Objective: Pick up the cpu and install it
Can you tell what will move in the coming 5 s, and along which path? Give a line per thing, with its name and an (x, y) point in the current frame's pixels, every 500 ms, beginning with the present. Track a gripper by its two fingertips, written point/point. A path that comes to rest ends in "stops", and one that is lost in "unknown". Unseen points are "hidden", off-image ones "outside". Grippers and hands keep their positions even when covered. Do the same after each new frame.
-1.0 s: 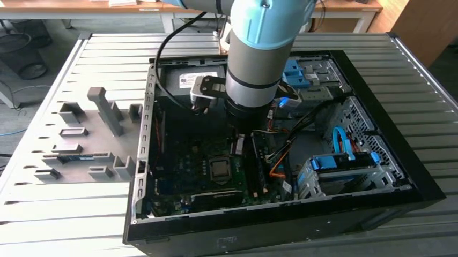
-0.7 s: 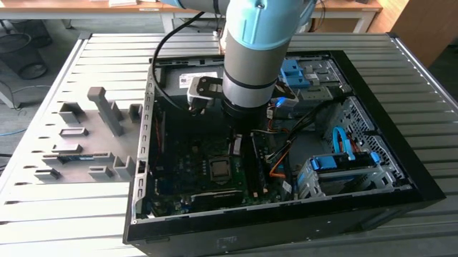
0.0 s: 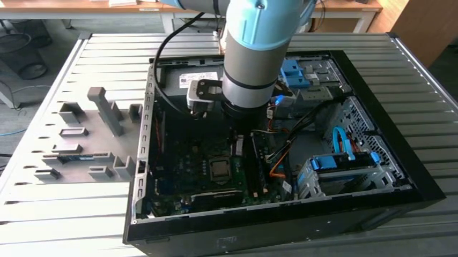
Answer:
gripper: (234, 150)/(234, 150) (234, 151)/(234, 151) (233, 154)/(233, 154) (233, 159)/(234, 160) (234, 166)/(234, 166) (234, 169)/(234, 169) (234, 169)/(234, 170) (234, 170)/(234, 170) (234, 172)/(234, 172) stops

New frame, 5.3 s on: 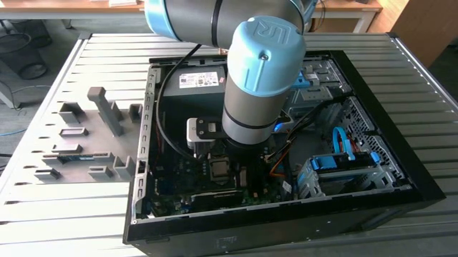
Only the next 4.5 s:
gripper: (234, 176)/(234, 176) (234, 176)/(234, 176) (234, 177)/(234, 177) (236, 177)/(236, 178) (237, 178)/(237, 178) (237, 177)/(237, 177) (237, 175)/(237, 175) (238, 171)/(238, 172) (238, 167)/(238, 167) (239, 162)/(239, 162)

